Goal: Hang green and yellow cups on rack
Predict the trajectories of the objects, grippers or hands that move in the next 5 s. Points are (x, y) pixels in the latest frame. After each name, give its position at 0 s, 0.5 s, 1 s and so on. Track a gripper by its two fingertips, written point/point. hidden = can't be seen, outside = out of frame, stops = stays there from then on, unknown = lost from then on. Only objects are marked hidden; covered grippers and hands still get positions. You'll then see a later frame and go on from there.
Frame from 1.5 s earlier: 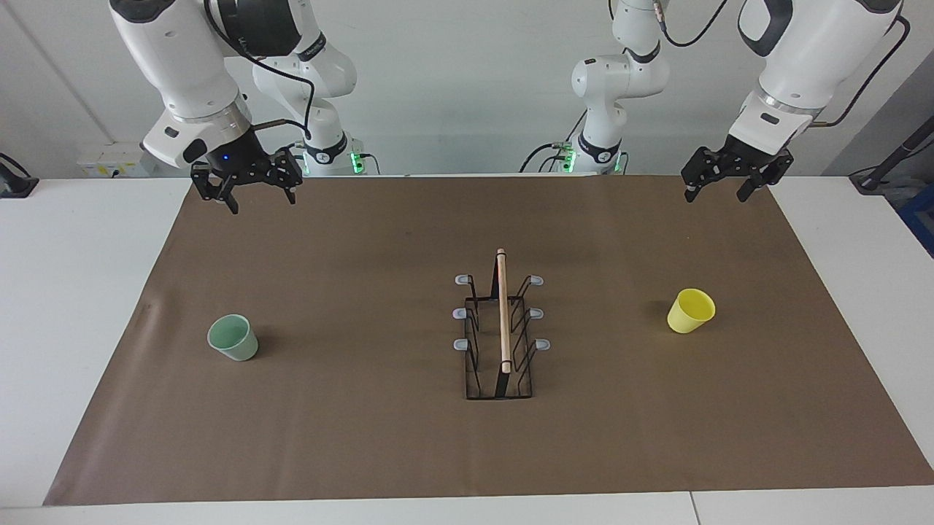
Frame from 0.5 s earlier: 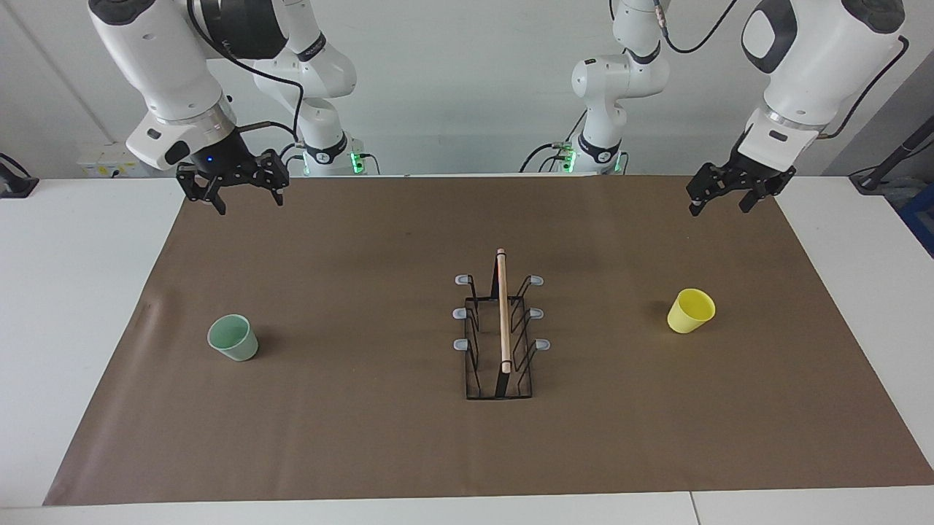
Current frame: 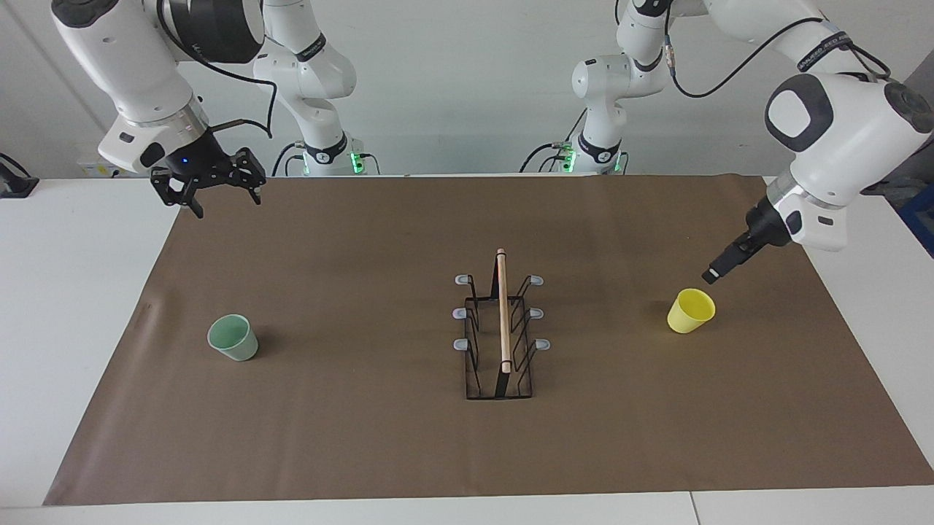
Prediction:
green cup: (233, 337) (233, 337) (233, 337) (233, 337) (233, 337) (233, 337) (233, 337) (233, 337) (216, 340) (210, 343) (202, 350)
robot's left gripper: (711, 281)/(735, 261) (747, 311)/(739, 281) (786, 319)/(749, 288) (783, 309)/(744, 282) (750, 308)/(713, 284) (736, 312)/(698, 289) (719, 319)/(682, 296) (712, 325)/(675, 302) (709, 328)/(672, 306) (703, 334)/(668, 314) (699, 334)/(672, 319)
robot's right gripper: (202, 213)/(255, 201) (176, 238)/(223, 211) (195, 262)/(218, 229) (240, 298)/(237, 261) (264, 327)/(254, 292) (283, 343)/(276, 311) (271, 352)/(263, 320) (247, 360)/(238, 329) (222, 368)/(212, 338) (214, 368)/(207, 346) (203, 376)/(197, 354)

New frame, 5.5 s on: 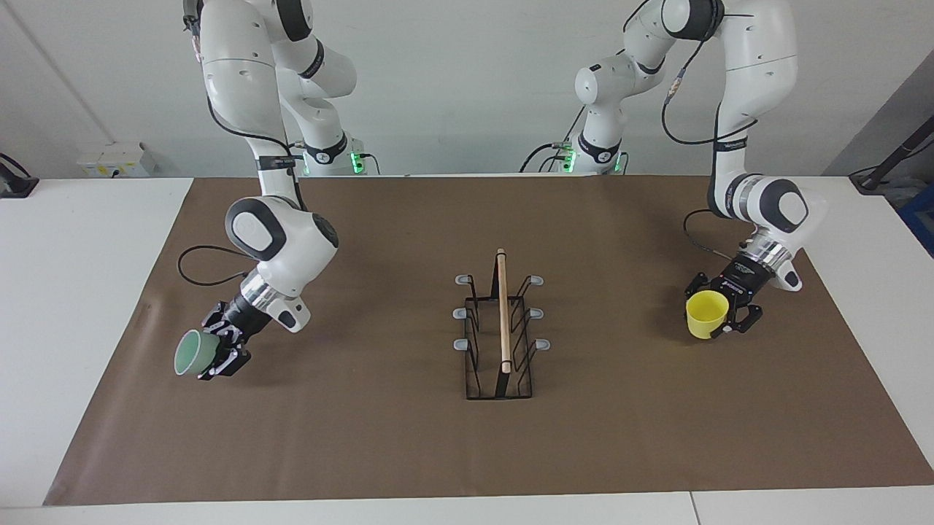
green cup: (200, 351) (205, 341) (230, 330) (267, 301) (308, 282) (328, 267) (318, 254) (329, 245) (332, 246) (306, 249) (287, 245)
yellow cup: (706, 314) (720, 315) (730, 314) (731, 304) (731, 274) (739, 254) (723, 244) (715, 242) (695, 247) (642, 251) (583, 256)
robot's left gripper: (713, 338)/(688, 321) (728, 340)/(715, 320) (728, 337)/(732, 320) (720, 325)/(737, 311) (720, 293)/(748, 280) (743, 272)/(767, 251) (723, 266)/(742, 240) (722, 264)/(732, 235) (703, 271)/(716, 245) (651, 271)/(665, 249) (582, 277)/(601, 258)
robot's right gripper: (203, 379)/(196, 355) (202, 368)/(201, 345) (227, 356)/(236, 333) (257, 328)/(277, 305) (306, 309)/(328, 285) (338, 294)/(359, 266) (327, 282)/(346, 252) (344, 265)/(358, 235) (349, 267)/(363, 236) (312, 269)/(328, 240) (298, 266)/(314, 237)

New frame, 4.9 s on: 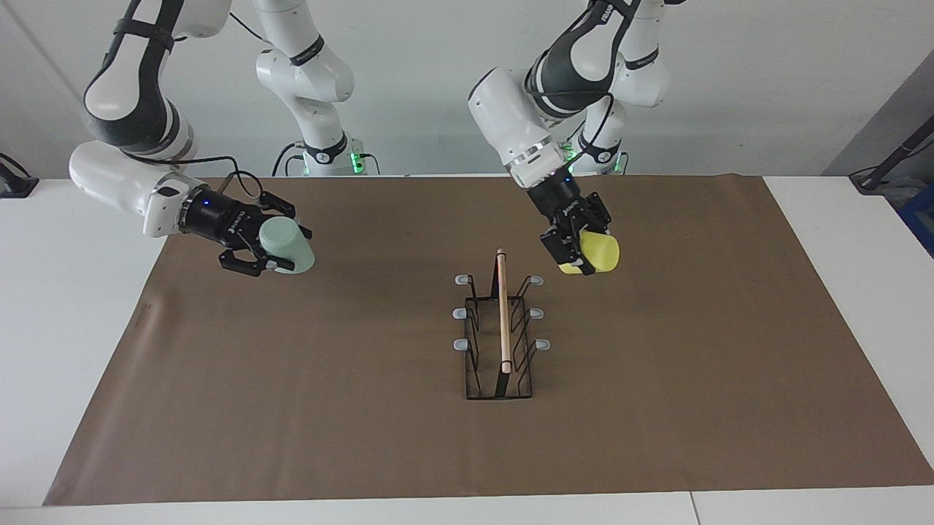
green cup: (287, 245) (287, 245) (290, 244) (317, 246) (337, 249) (340, 251) (340, 251) (341, 251) (353, 254) (392, 261) (424, 268)
yellow cup: (590, 254) (558, 266) (555, 270) (554, 273) (548, 273) (539, 269) (534, 278) (531, 290) stops
robot's left gripper: (594, 274)/(612, 255) (557, 288)/(580, 269) (555, 290)/(577, 272) (557, 294)/(578, 277) (547, 291)/(568, 274) (542, 287)/(563, 270) (537, 287)/(558, 271) (531, 287)/(560, 264) (559, 289)/(593, 263) (618, 296)/(661, 273) (686, 290)/(734, 281)
robot's right gripper: (297, 266)/(313, 237) (298, 266)/(314, 237) (301, 265)/(316, 236) (320, 265)/(334, 236) (353, 271)/(367, 243) (351, 272)/(366, 243) (351, 272)/(366, 243) (351, 272)/(366, 243) (363, 277)/(379, 248) (400, 284)/(418, 257) (429, 293)/(448, 268)

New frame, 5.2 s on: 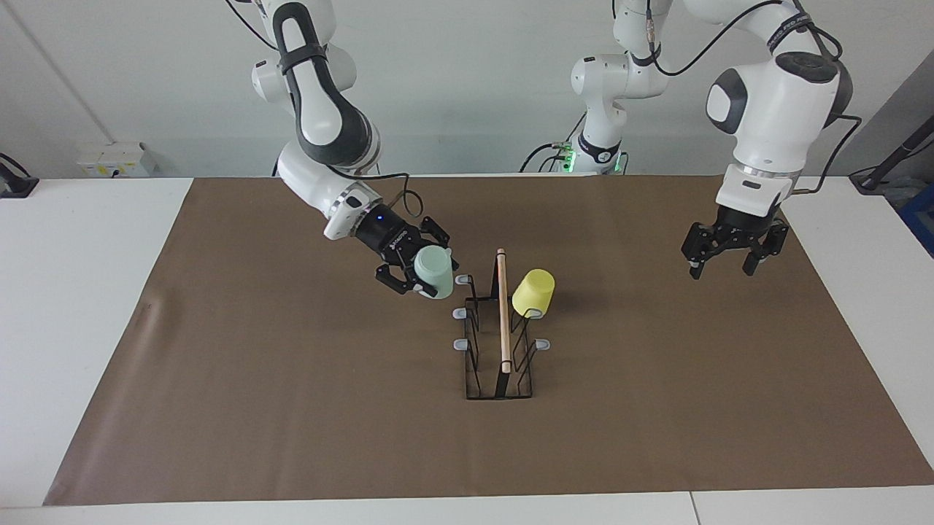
green cup: (433, 271) (457, 271) (462, 272) (464, 273) (461, 273) (458, 274) (459, 276) (465, 293) stops
robot's left gripper: (698, 276)/(747, 272) (693, 233)/(741, 234) (687, 207)/(737, 210) (691, 189)/(741, 192) stops
robot's right gripper: (439, 294)/(458, 270) (460, 293)/(480, 270) (466, 294)/(486, 271) (468, 293)/(487, 270) (464, 295)/(483, 273) (462, 295)/(481, 274) (458, 297)/(482, 269) (453, 298)/(482, 266) (441, 303)/(472, 273) (387, 324)/(413, 300) (341, 334)/(353, 310)

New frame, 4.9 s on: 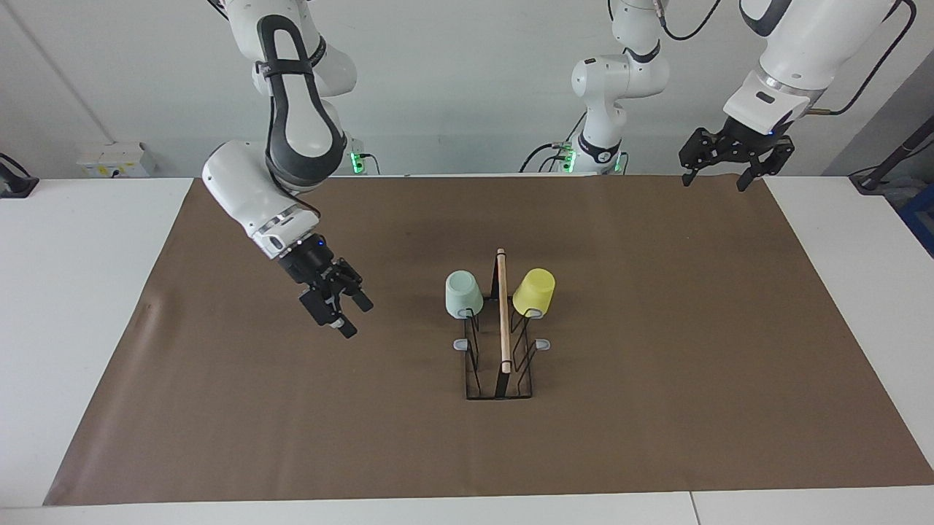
robot's right gripper: (354, 334)/(369, 310) (280, 317)/(285, 288) (277, 278)/(293, 238) (255, 236)/(294, 202) (241, 212)/(290, 190) (220, 211)/(271, 194) (226, 217)/(279, 208) stops

